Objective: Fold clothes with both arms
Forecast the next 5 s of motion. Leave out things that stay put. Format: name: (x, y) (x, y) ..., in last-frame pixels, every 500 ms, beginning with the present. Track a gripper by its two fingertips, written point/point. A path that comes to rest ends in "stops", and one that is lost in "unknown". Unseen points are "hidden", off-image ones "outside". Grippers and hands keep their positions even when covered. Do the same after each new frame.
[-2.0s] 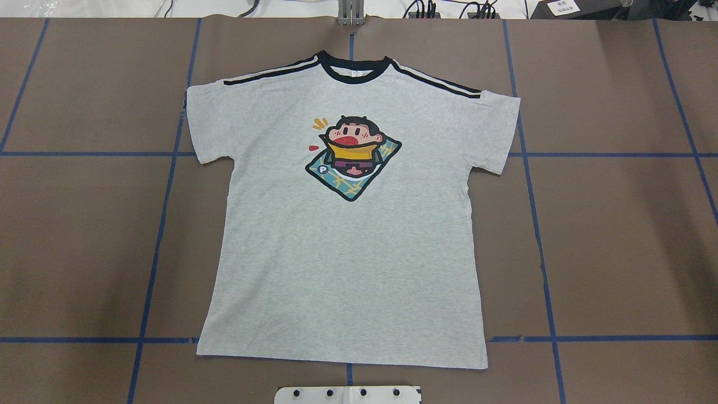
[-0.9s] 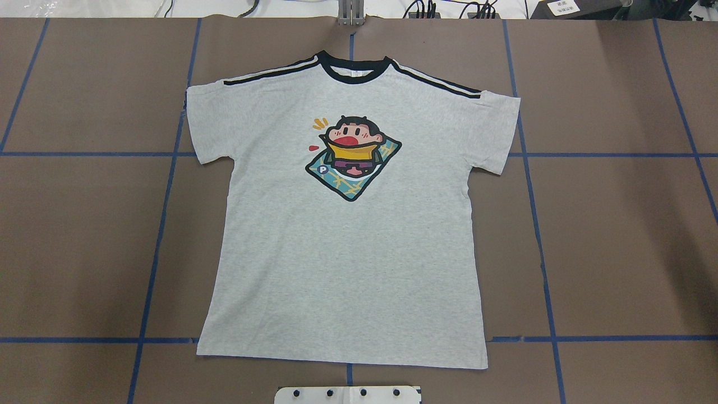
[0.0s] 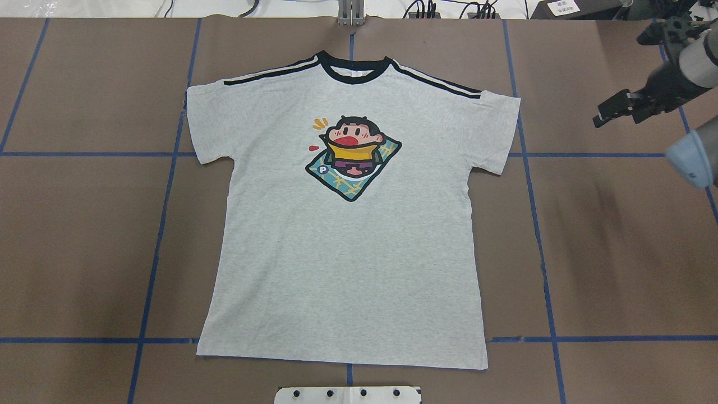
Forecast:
robot's right gripper: (595, 124)/(632, 120) (518, 98)/(555, 102) (502, 91)/(534, 101) (502, 88)/(530, 97) (501, 93)/(526, 101) (509, 97)/(516, 99) (490, 91)/(490, 91) (437, 84)/(438, 84) (431, 79)/(432, 79) (420, 74)/(426, 77) (402, 65)/(432, 79)

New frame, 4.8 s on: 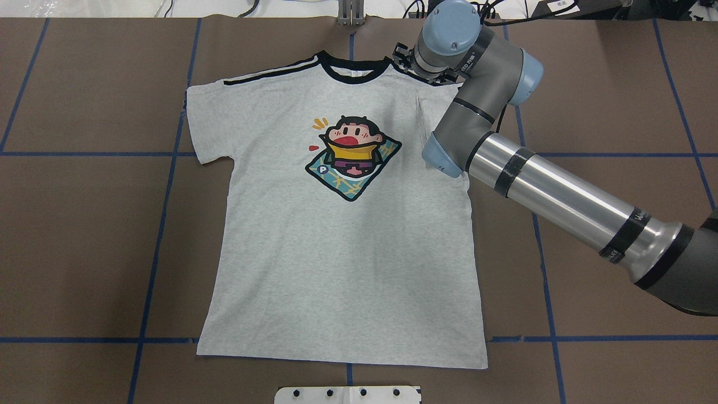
robot's left gripper: outside outside (10, 86)/(47, 82) (75, 89)/(107, 86) (140, 80)/(171, 78) (172, 81)/(193, 80) (183, 88)/(201, 87) (195, 90)/(197, 90) (219, 77)/(219, 77) (282, 93)/(283, 92) (291, 90)/(291, 90)
robot's right gripper: (408, 70)/(429, 79) (400, 66)/(434, 82) (408, 79)/(442, 98) (437, 95)/(471, 116) (452, 98)/(486, 119) (456, 101)/(490, 122) stops

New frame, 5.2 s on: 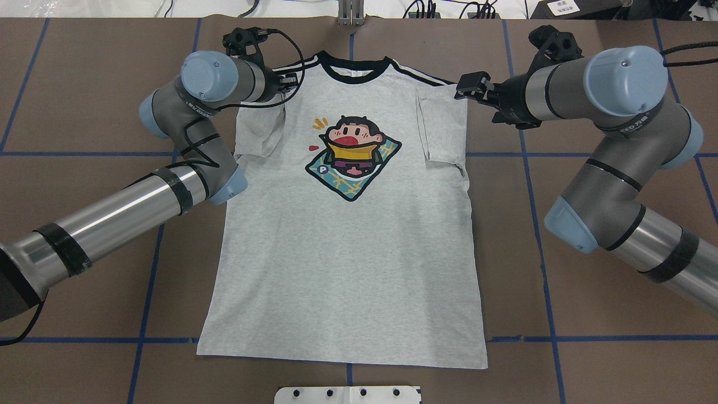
robot's left gripper: (287, 88)/(287, 88) (285, 84)/(295, 82) (286, 90)/(305, 86) (252, 132)/(274, 126) (228, 171)/(250, 160) (219, 186)/(242, 175) (218, 188)/(241, 177) (218, 188)/(241, 177) (216, 190)/(238, 179) (216, 192)/(238, 181) (203, 264)/(238, 249)
robot's right gripper: (458, 96)/(492, 117) (458, 94)/(493, 116) (442, 125)/(480, 148) (427, 206)/(464, 233) (431, 300)/(470, 328) (449, 332)/(482, 361) (458, 338)/(490, 368) (461, 343)/(492, 371) (465, 354)/(487, 374) (475, 365)/(476, 366) (470, 362)/(471, 363)

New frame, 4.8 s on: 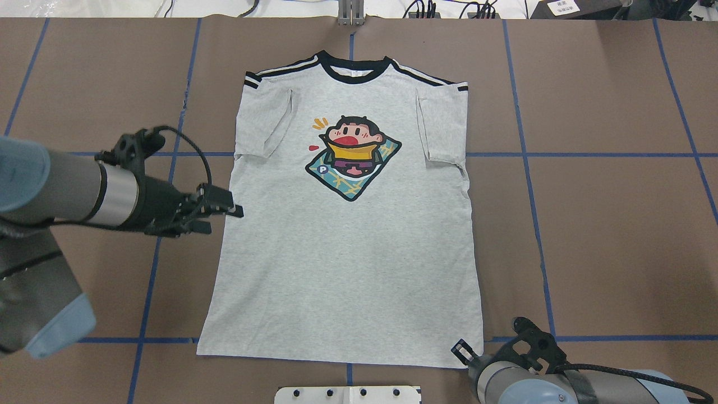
grey cartoon T-shirt: (348, 217) (348, 217) (348, 217) (348, 217) (348, 217) (348, 217) (354, 225) (357, 233) (358, 207) (359, 173) (358, 156)
robot's left gripper: (216, 226)/(241, 213) (186, 320)/(226, 304) (187, 358)/(225, 341) (187, 360)/(222, 345) (193, 357)/(217, 347) (212, 350)/(213, 350) (219, 352)/(220, 352) (215, 363)/(217, 363) (224, 284)/(225, 284) (217, 177)/(218, 177) (222, 131)/(223, 131)
robot's right gripper: (472, 363)/(473, 364) (469, 365)/(470, 366) (471, 365)/(472, 366) (473, 364)/(474, 365) (473, 364)/(474, 365) (475, 363)/(476, 365) (489, 368)/(490, 369) (511, 370)/(512, 372) (499, 286)/(500, 287) (496, 186)/(498, 187) (490, 123)/(491, 124)

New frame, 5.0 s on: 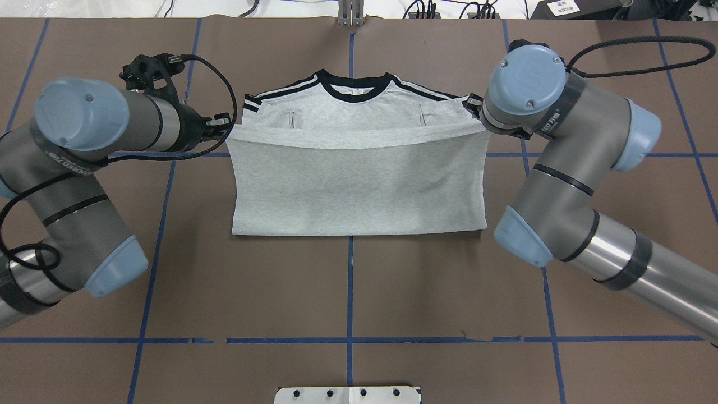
robot's left gripper: (221, 133)/(222, 133) (231, 110)/(232, 109) (240, 99)/(241, 98) (239, 95)/(240, 95) (235, 93)/(236, 93) (231, 95)/(233, 94) (225, 97)/(239, 92) stops
robot's right gripper: (492, 126)/(493, 127) (479, 111)/(480, 111) (472, 107)/(473, 107) (472, 102)/(473, 103) (470, 99)/(471, 99) (471, 100)/(472, 100) (455, 93)/(469, 101) (459, 143)/(476, 157) (466, 193)/(482, 212) (463, 209)/(479, 227) (465, 210)/(478, 225)

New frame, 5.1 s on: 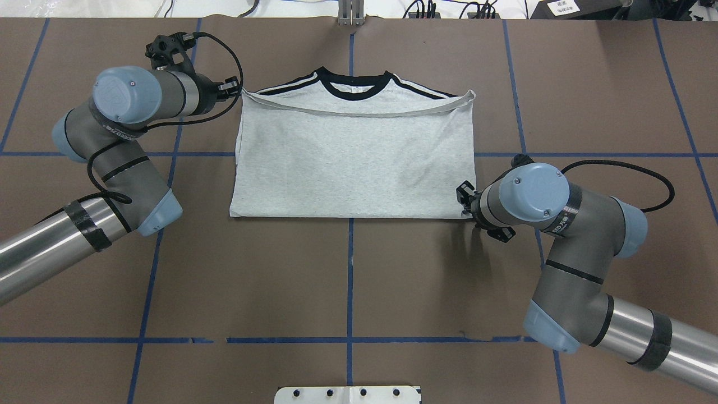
grey cartoon T-shirt: (355, 148) (355, 148) (355, 149) (375, 189) (403, 244) (410, 266) (417, 288) stops
robot's left gripper: (224, 97)/(238, 92) (223, 97)/(237, 92) (224, 96)/(238, 91) (226, 104)/(245, 97) (245, 146)/(265, 133) (241, 193)/(264, 175) (253, 251)/(279, 232) (261, 279)/(288, 260) (267, 283)/(290, 267) (270, 290)/(290, 276) (268, 291)/(285, 279)
robot's right gripper: (465, 210)/(478, 224) (474, 210)/(475, 211) (471, 207)/(472, 208) (483, 273)/(484, 273) (503, 393)/(504, 394) outside (449, 316)/(490, 354) (434, 223)/(473, 257) (436, 192)/(475, 224) stops

